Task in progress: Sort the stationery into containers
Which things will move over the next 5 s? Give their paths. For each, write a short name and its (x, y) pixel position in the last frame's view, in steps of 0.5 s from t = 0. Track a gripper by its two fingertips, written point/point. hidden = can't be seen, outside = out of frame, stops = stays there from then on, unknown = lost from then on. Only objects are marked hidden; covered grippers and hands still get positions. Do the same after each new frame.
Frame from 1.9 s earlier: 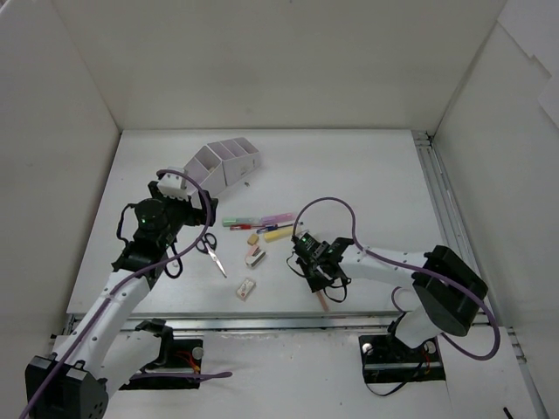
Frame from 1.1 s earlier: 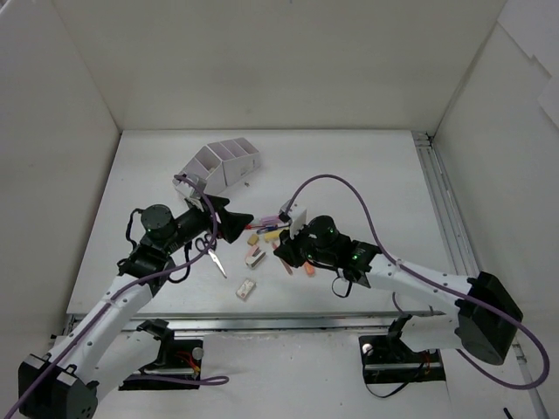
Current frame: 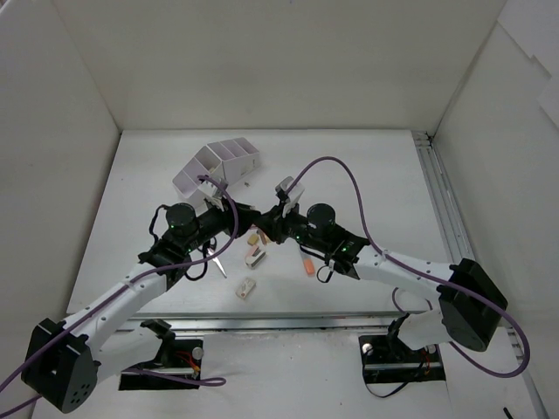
slim peach highlighter: (258, 229) (252, 227) hidden hidden (203, 160) (206, 165) hidden (206, 166) stops
yellow highlighter: hidden hidden (282, 233) (282, 233) (282, 233) (282, 233) (282, 233) (282, 233) (283, 239) (284, 242) (286, 244)
robot's left gripper: (256, 208)/(260, 211) (257, 209)/(258, 209) (226, 185)/(227, 186) (193, 141)/(194, 141) (202, 129)/(203, 129) (192, 137)/(214, 138) (179, 143)/(208, 145) (174, 176)/(204, 176) (170, 174)/(201, 175) (167, 178)/(198, 178) (165, 183)/(197, 182)
robot's right gripper: (254, 220)/(256, 219) (247, 223)/(253, 218) (256, 212)/(278, 196) (286, 201)/(308, 192) (292, 208)/(314, 199) (295, 213)/(319, 201) (278, 214)/(302, 204) (276, 223)/(300, 220) (273, 235)/(296, 226) (273, 243)/(290, 230) (270, 238)/(283, 225)

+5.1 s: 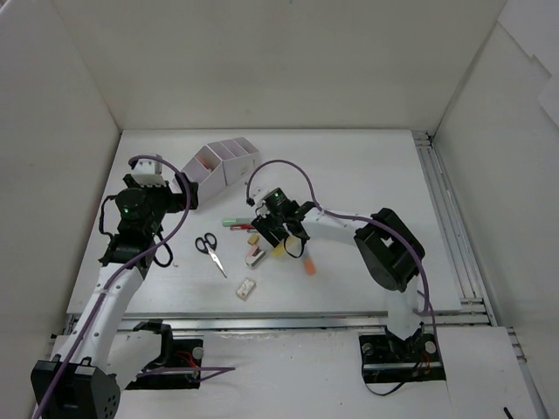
blue pen: (266, 231) (261, 232) (262, 229) (248, 207) (246, 205) (243, 199) (235, 184) (212, 135) hidden (218, 153) (218, 153)
red pen: (251, 227) (254, 222) (263, 212) (263, 212) hidden (263, 212) stops
green highlighter: (240, 222) (241, 215) (245, 198) stops
robot's left gripper: (164, 183)/(196, 183) (157, 188)/(190, 186) (168, 193)/(199, 192) (202, 193)/(227, 193) (226, 191)/(237, 191) (236, 184)/(239, 185) (235, 169)/(236, 169) (208, 114)/(209, 114) (213, 123)/(214, 123) (199, 129)/(221, 128) (176, 126)/(207, 125)
robot's right gripper: (271, 238)/(282, 226) (271, 237)/(272, 237) (274, 239)/(275, 238) (255, 218)/(255, 218) (248, 210)/(248, 209) (246, 208)/(247, 208) (235, 208)/(255, 186) (272, 194)/(295, 179) (288, 205)/(311, 193) (285, 207)/(306, 192) (272, 229)/(291, 212)

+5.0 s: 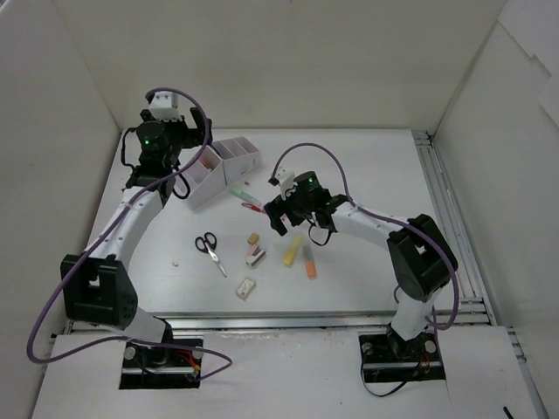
red pen: (263, 212) (263, 212) (263, 212) (258, 223) (243, 201) (236, 193) (230, 173) (215, 125) (215, 133) (217, 147) (218, 152)
robot's left gripper: (179, 121)/(210, 120) (164, 186)/(194, 180) (152, 192)/(183, 184) (155, 193)/(186, 186) (198, 194)/(222, 188) (223, 184)/(235, 180) (234, 166)/(234, 165) (213, 98)/(214, 98) (216, 124)/(217, 124) (201, 121)/(226, 118) (189, 138)/(216, 136)
robot's right gripper: (272, 226)/(291, 209) (269, 233)/(288, 219) (267, 225)/(278, 216) (266, 229)/(266, 229) (253, 209)/(253, 209) (242, 203)/(242, 202) (235, 209)/(254, 190) (277, 195)/(299, 183) (295, 196)/(320, 185) (280, 198)/(295, 179) (277, 218)/(287, 200)

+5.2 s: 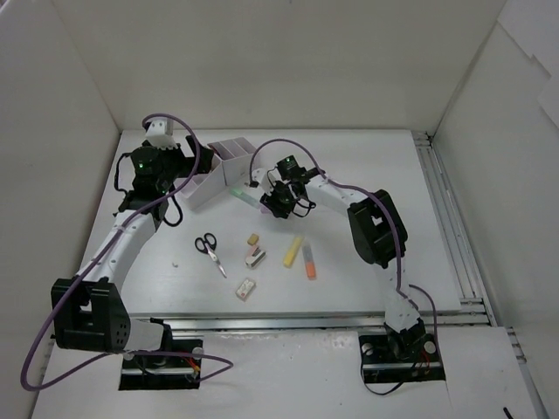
purple highlighter: (278, 209) (276, 206) (263, 193) (242, 184) (207, 173) (195, 169) stops
green highlighter: (245, 198) (245, 198) (245, 198) (245, 198) (245, 198) (245, 198) (245, 198) (245, 198) (247, 198) (252, 214) (237, 201)
robot's left gripper: (185, 153)/(212, 150) (209, 163)/(235, 165) (245, 178)/(264, 181) (256, 177)/(258, 177) (195, 148)/(198, 148) (187, 148)/(190, 147) (176, 155)/(198, 147) (155, 155)/(183, 144) (139, 159)/(169, 147) (164, 165)/(192, 158) (212, 181)/(234, 176)
robot's right gripper: (276, 215)/(278, 209) (279, 214)/(281, 210) (259, 199)/(261, 196) (244, 199)/(258, 185) (255, 198)/(274, 182) (256, 190)/(275, 174) (247, 205)/(264, 188) (246, 205)/(260, 189) (250, 204)/(252, 201) (264, 228)/(266, 225) (241, 215)/(244, 212)

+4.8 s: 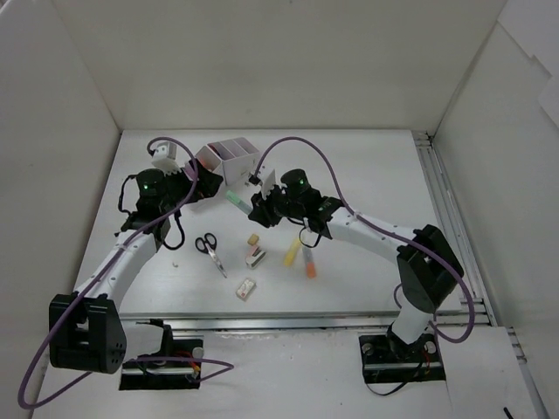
green highlighter: (240, 203) (232, 196) (225, 191) hidden hidden (191, 174) (194, 176) hidden hidden (194, 176) (194, 176)
orange highlighter with clear cap: (308, 261) (308, 261) (308, 261) (308, 261) (308, 261) (308, 261) (308, 261) (308, 259) (300, 248) (293, 239) hidden
robot's left gripper: (199, 182)/(222, 177) (225, 180)/(239, 177) (227, 171)/(229, 171) (189, 149)/(192, 149) (191, 152)/(194, 151) (182, 157)/(203, 151) (168, 145)/(195, 138) (183, 159)/(211, 159) (254, 202)/(269, 229) (289, 228)/(290, 263) (292, 224)/(292, 253)
robot's right gripper: (249, 217)/(252, 213) (236, 207)/(239, 204) (230, 206)/(251, 190) (269, 212)/(293, 202) (286, 229)/(311, 221) (295, 244)/(321, 237) (299, 252)/(318, 247) (310, 266)/(315, 265) (290, 240)/(293, 240) (278, 230)/(281, 232) (279, 231)/(282, 233)

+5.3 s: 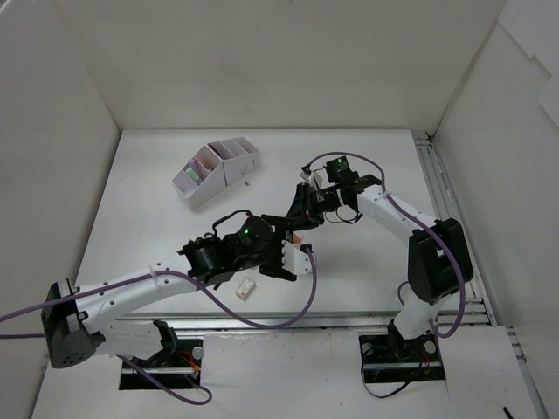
orange highlighter with clear cap: (295, 231) hidden hidden hidden hidden hidden (197, 168) (198, 171) hidden (200, 173) (200, 173)
robot's left gripper: (288, 225)/(288, 255) (294, 230)/(292, 257) (300, 236)/(299, 242) (301, 233)/(300, 237) (287, 208)/(287, 212) (212, 150)/(215, 152) (207, 145)/(210, 146) (195, 150)/(214, 152) (185, 170)/(214, 177) (175, 181)/(206, 188) (154, 190)/(189, 194)
robot's right gripper: (281, 229)/(284, 230) (279, 227)/(282, 229) (276, 228)/(279, 230) (274, 225)/(281, 230) (290, 190)/(308, 202) (319, 189)/(341, 199) (322, 201)/(346, 209) (294, 231)/(321, 230) (281, 257)/(304, 238) (287, 238)/(290, 208) (295, 240)/(279, 215)

